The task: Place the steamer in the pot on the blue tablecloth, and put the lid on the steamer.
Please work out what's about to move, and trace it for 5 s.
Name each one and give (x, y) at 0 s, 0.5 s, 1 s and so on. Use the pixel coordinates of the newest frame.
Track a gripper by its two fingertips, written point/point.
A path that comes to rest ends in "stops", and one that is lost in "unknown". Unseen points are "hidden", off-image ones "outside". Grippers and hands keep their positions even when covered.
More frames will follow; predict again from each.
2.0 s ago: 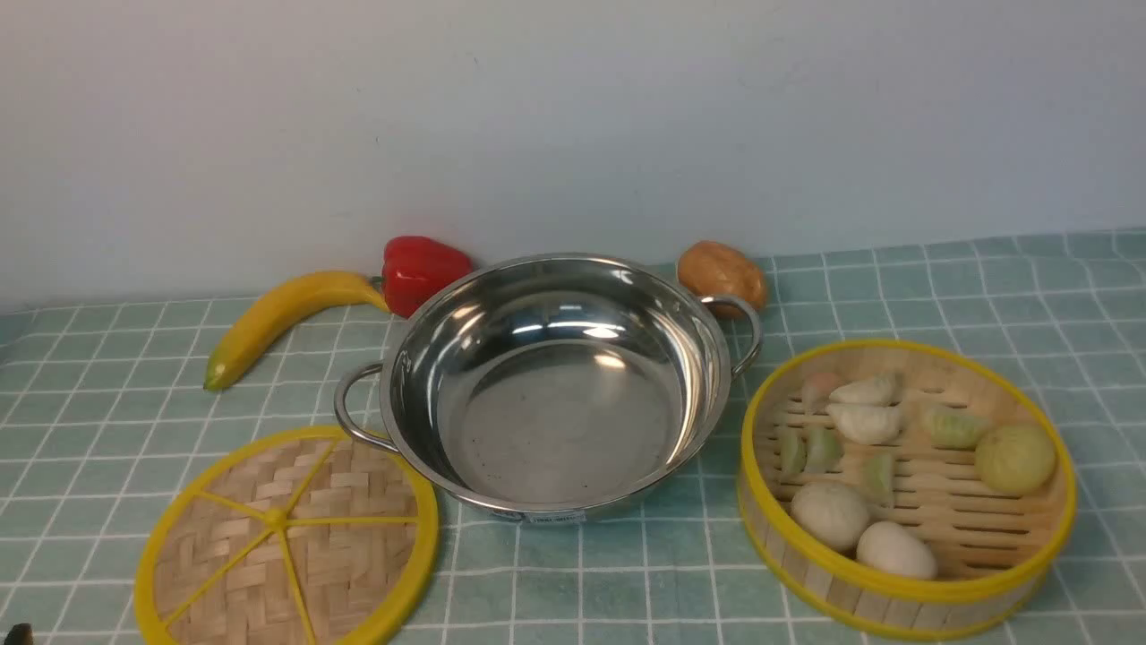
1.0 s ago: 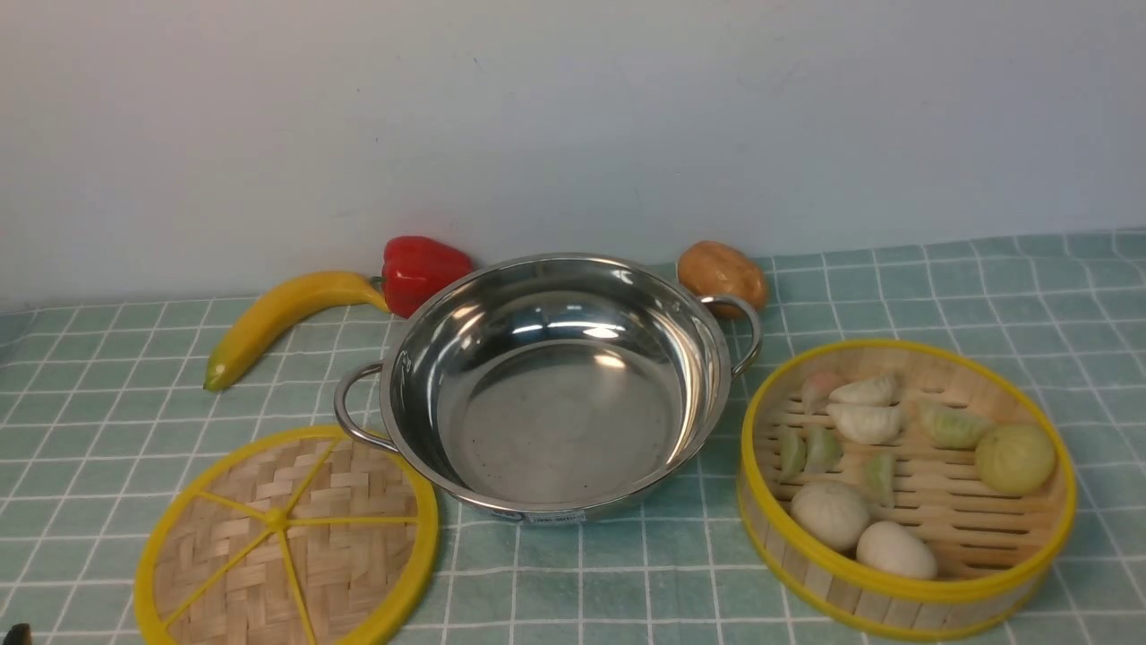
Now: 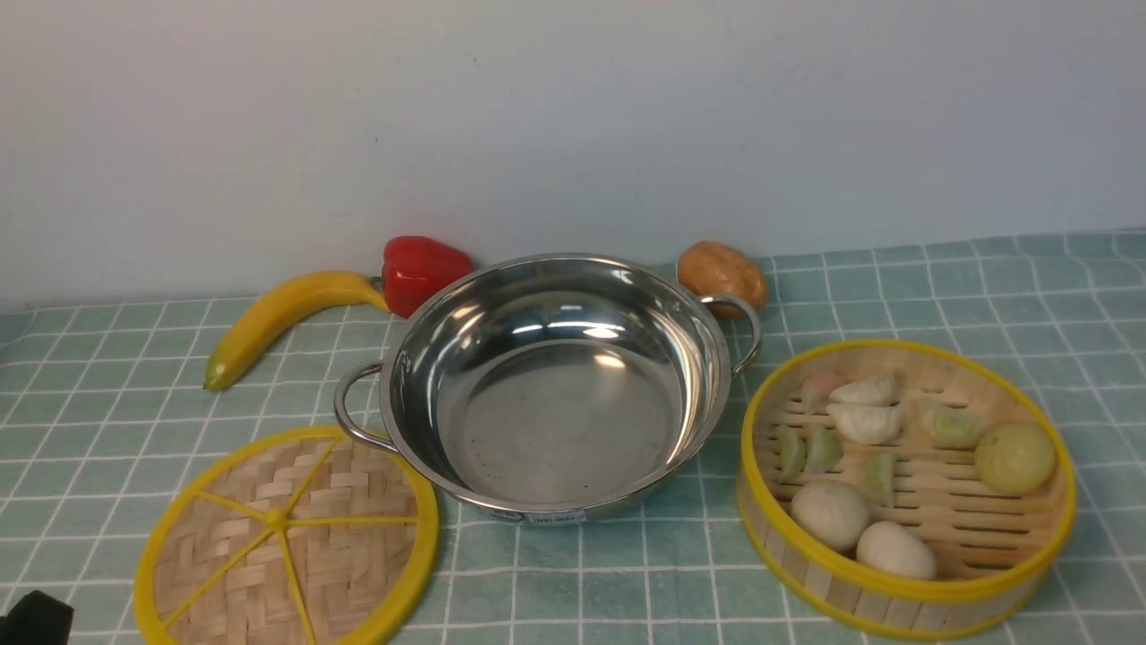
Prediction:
bamboo steamer with dumplings: (906, 487) (906, 487) (906, 487) (906, 487) (906, 487) (906, 487) (906, 498) (919, 525) (954, 485) (828, 316) (581, 318)
robot's left gripper: (21, 630)/(53, 609) outside outside outside (36, 590)/(90, 586) (70, 580)/(121, 577) (72, 572)/(122, 569) stops
robot's right gripper: outside outside outside outside (1101, 460)/(1144, 468) (1076, 497)/(1117, 505) (1053, 520)/(1091, 528) (1069, 526)/(1081, 528) (1131, 453)/(1144, 453) (956, 246)/(968, 246) (684, 233)/(693, 232)

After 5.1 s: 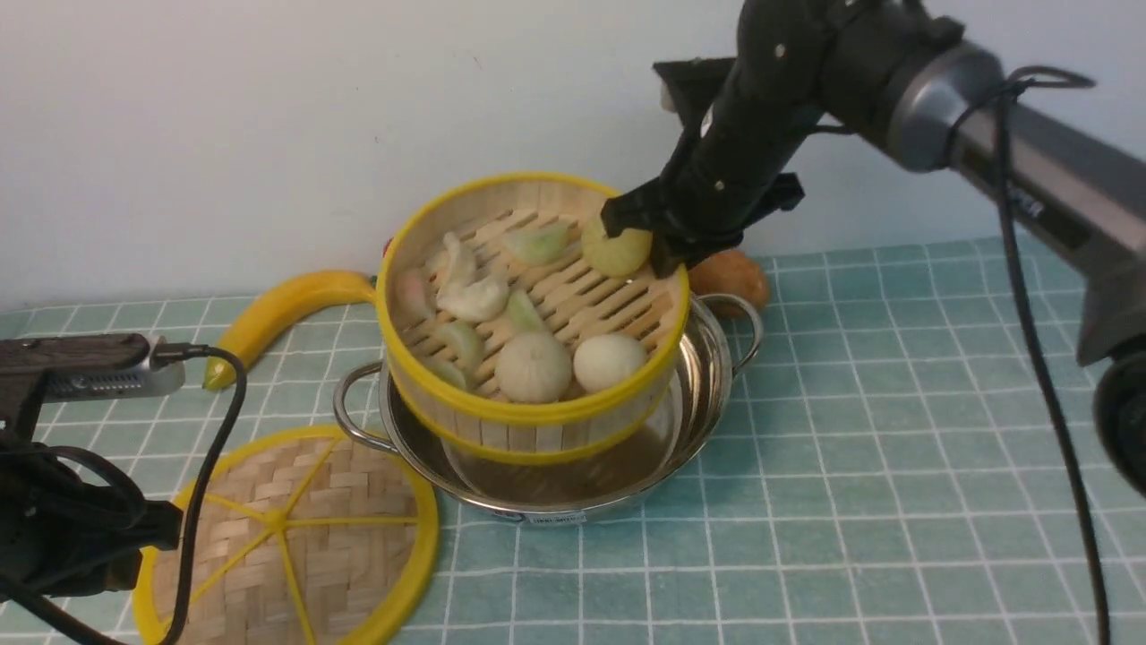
bamboo steamer with dumplings: (532, 319) (540, 343) (547, 366) (553, 385) stops
yellow-rimmed woven bamboo lid: (286, 543) (286, 543) (286, 543) (286, 543) (286, 543) (286, 543) (286, 543) (287, 542) (229, 538) (178, 431) (409, 340)
robot's left gripper: (72, 571)/(123, 567) (73, 567)/(124, 564) (82, 544)/(132, 541) (195, 519)/(234, 516) (244, 522)/(280, 517) (264, 502)/(299, 497) (259, 498)/(293, 494) (260, 511)/(295, 508) (266, 522)/(284, 520) (69, 389)/(95, 390) (445, 270)/(463, 274)
robot's right gripper: (660, 265)/(669, 264) (667, 325)/(676, 323) (664, 336)/(676, 334) (637, 276)/(689, 266) outside outside outside outside outside outside outside

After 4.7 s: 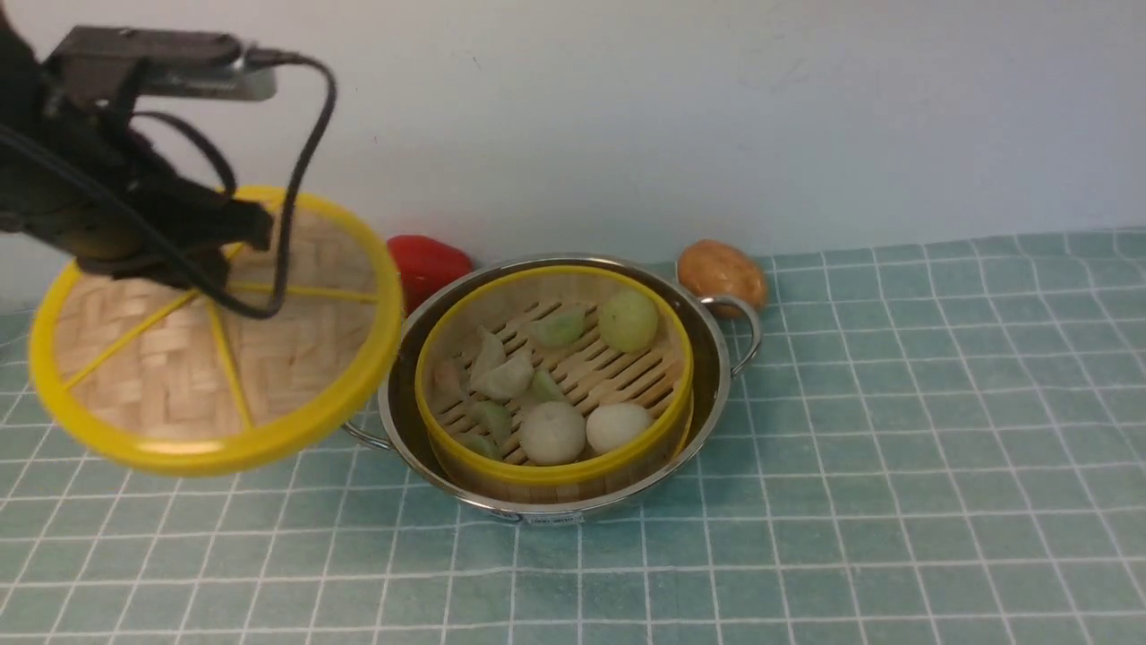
yellow-rimmed woven bamboo lid: (217, 330) (537, 348) (548, 369) stops
robot's left gripper: (201, 273)/(224, 275) (526, 289)/(543, 295) (541, 312)/(558, 317) (542, 311)/(559, 317) (534, 322)/(550, 328) (534, 321)/(550, 327) (534, 320)/(550, 325) (535, 317)/(551, 322) (536, 317)/(552, 323) (540, 318)/(556, 324) (473, 187)/(554, 218)

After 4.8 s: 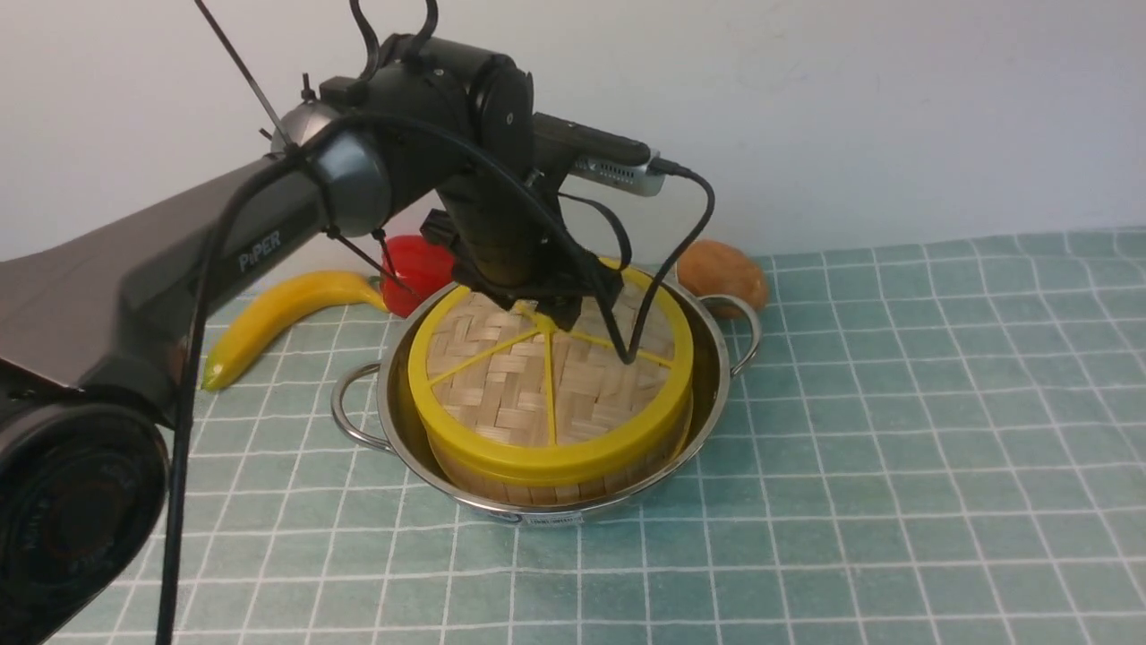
robot's left gripper: (519, 300)/(568, 319) outside/(359, 18) (2, 82)/(2, 82) (57, 494)/(57, 495) (59, 519)/(64, 520) outside (8, 636)/(22, 637) (1, 627)/(23, 628) stops

